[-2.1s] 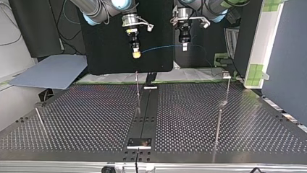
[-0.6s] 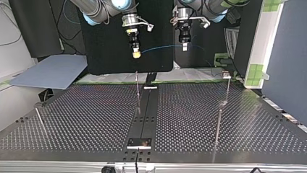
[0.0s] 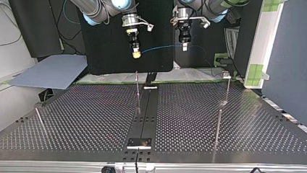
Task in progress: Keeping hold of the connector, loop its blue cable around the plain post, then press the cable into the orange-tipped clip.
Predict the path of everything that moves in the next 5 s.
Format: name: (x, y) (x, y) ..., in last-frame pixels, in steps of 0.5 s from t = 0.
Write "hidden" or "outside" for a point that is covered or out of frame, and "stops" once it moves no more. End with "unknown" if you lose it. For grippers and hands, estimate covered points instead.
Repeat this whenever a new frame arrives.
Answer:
blue cable with connector: (183, 47) (183, 47) (183, 47) (184, 46) (184, 45) (183, 53) (186, 65) (191, 76) (202, 88) (217, 104) (221, 117)
robot's left gripper: (185, 50) (185, 50) (185, 50) (186, 47) (186, 47) (185, 56) (195, 67) (204, 78) (224, 92) (257, 113) (260, 134)
robot's right gripper: (137, 55) (137, 55) (137, 55) (136, 56) (137, 53) (138, 60) (135, 76) (136, 91) (138, 100) (144, 108) (150, 111)

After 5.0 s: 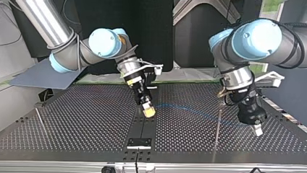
blue cable with connector: (221, 117) (221, 119) (216, 118) (211, 116) (209, 113) (206, 110) (203, 109) (201, 108) (199, 108) (198, 107) (196, 108)
robot's left gripper: (260, 134) (260, 138) (260, 129) (239, 120) (232, 121) (230, 120) (230, 120) (229, 119) stops
robot's right gripper: (150, 111) (152, 114) (151, 111) (153, 102) (153, 90) (150, 74) (145, 67) (134, 65) (128, 59) (129, 48) (125, 49)

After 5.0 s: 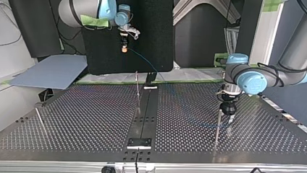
robot's left gripper: (227, 119) (228, 118) (226, 118) (225, 115) (230, 111) (233, 112) (236, 110) (236, 108) (233, 106) (235, 106) (229, 101)
robot's right gripper: (125, 49) (122, 48) (120, 51) (118, 60) (115, 67) (114, 64) (116, 59) stops

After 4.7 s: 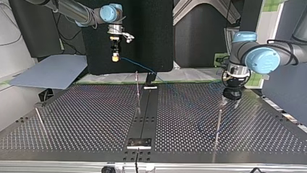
robot's left gripper: (231, 104) (232, 101) (231, 98) (250, 108) (256, 114) (249, 120) (233, 117) (228, 115) (232, 113) (233, 112) (222, 109)

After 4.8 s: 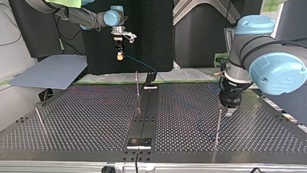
robot's left gripper: (227, 109) (211, 109) (188, 107) (192, 110) (191, 116) (189, 113) (191, 108) (192, 104) (188, 101) (192, 104) (188, 104)

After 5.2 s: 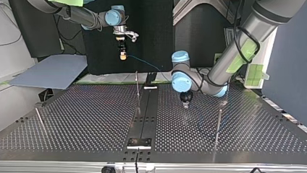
robot's left gripper: (188, 104) (186, 101) (182, 97) (176, 89) (172, 86) (166, 80) (160, 79) (155, 76) (153, 75) (152, 76) (154, 76)

